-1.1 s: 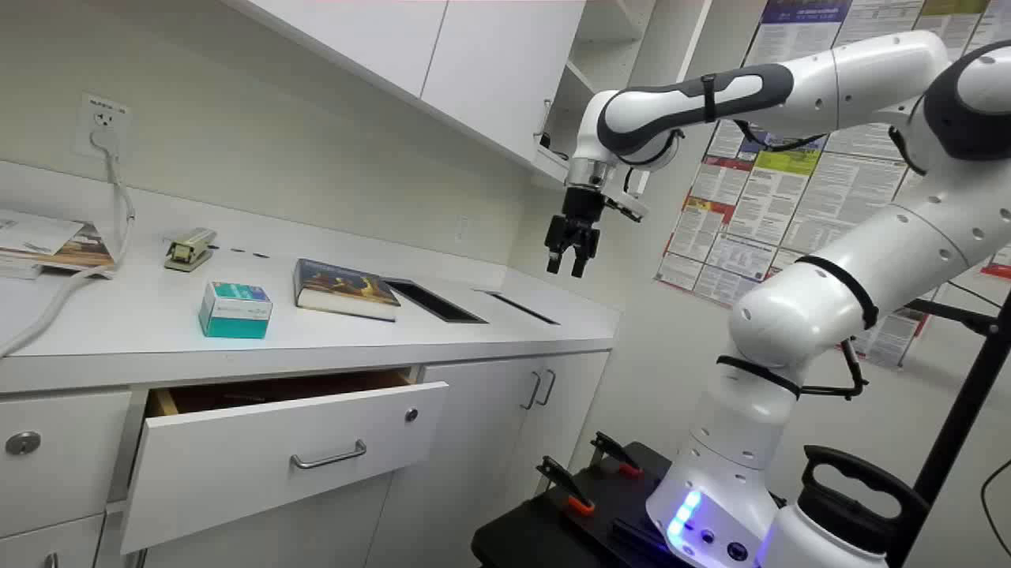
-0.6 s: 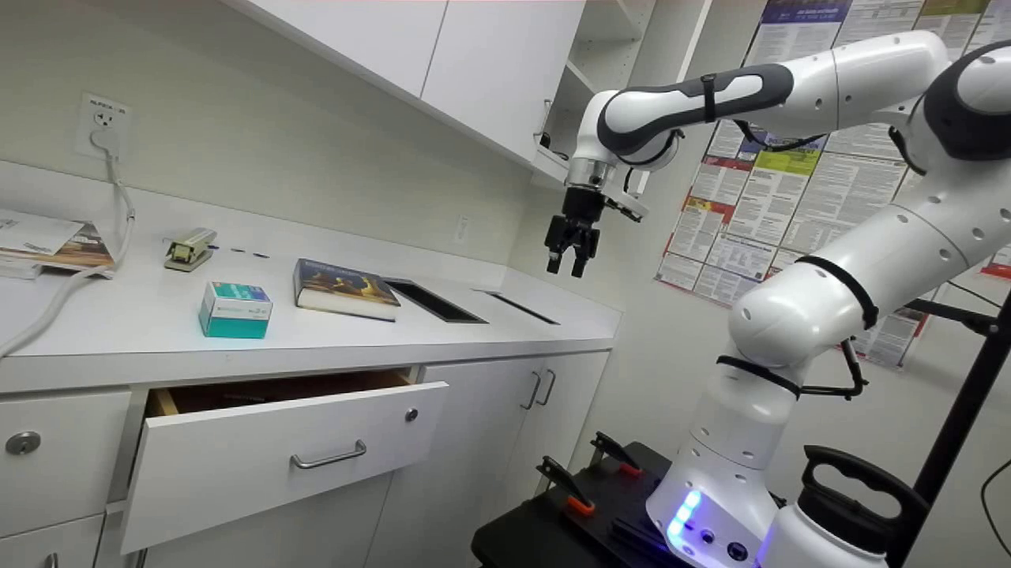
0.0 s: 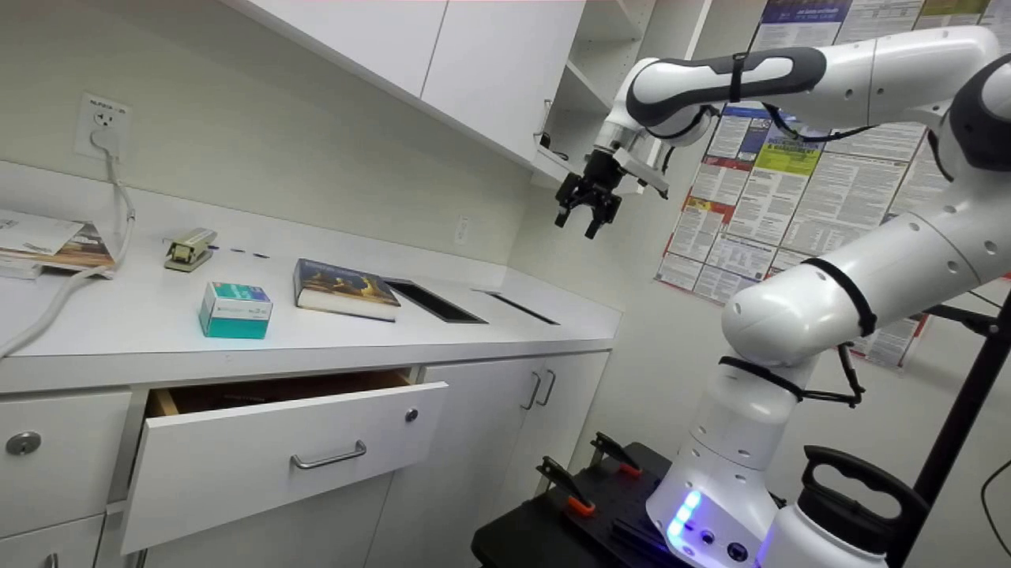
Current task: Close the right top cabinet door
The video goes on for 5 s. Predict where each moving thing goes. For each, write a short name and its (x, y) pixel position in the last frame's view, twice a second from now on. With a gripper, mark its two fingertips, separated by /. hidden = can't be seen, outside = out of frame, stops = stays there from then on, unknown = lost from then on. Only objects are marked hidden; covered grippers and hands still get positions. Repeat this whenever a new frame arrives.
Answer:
white cabinet door: (652, 88) (652, 88) (652, 88) (652, 88) (652, 88) (652, 88) (652, 88) (652, 88) (648, 87) (636, 84) (616, 82)
gripper: (585, 239)/(558, 228) (623, 194)/(594, 176) (621, 182)/(593, 161) (650, 173)/(625, 151) (681, 169)/(661, 145) (681, 168)/(663, 144) (704, 157)/(697, 139) (670, 153)/(670, 151) (647, 152)/(647, 152) (625, 145)/(625, 145) (587, 139)/(586, 139)

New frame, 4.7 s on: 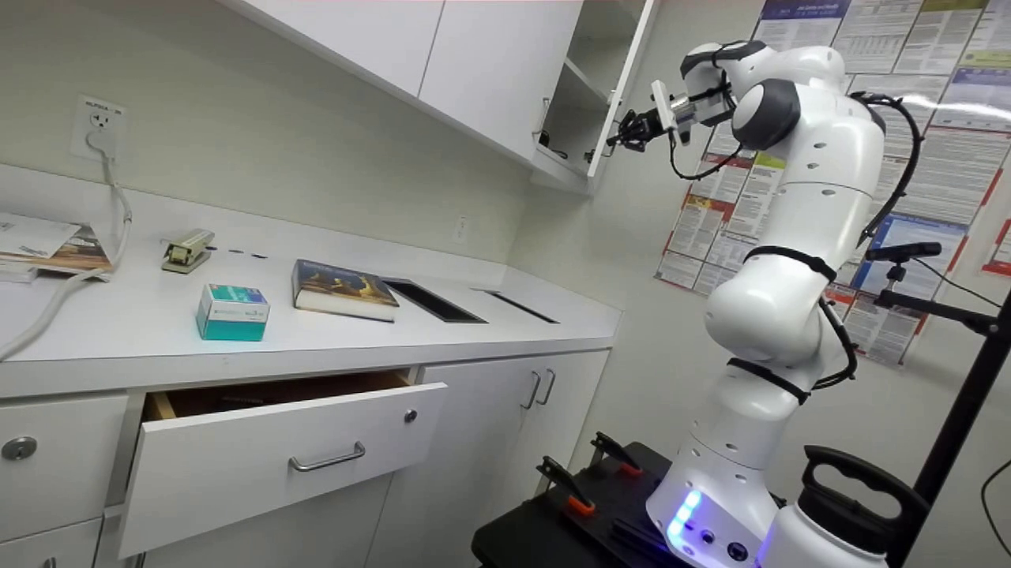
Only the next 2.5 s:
white cabinet door: (627, 82) (608, 82) (599, 84) (606, 83) stops
gripper: (607, 144)/(607, 143) (572, 136)/(572, 135) (557, 134)/(556, 133) (583, 138)/(583, 138) (647, 145)/(647, 145) (661, 157)/(660, 157)

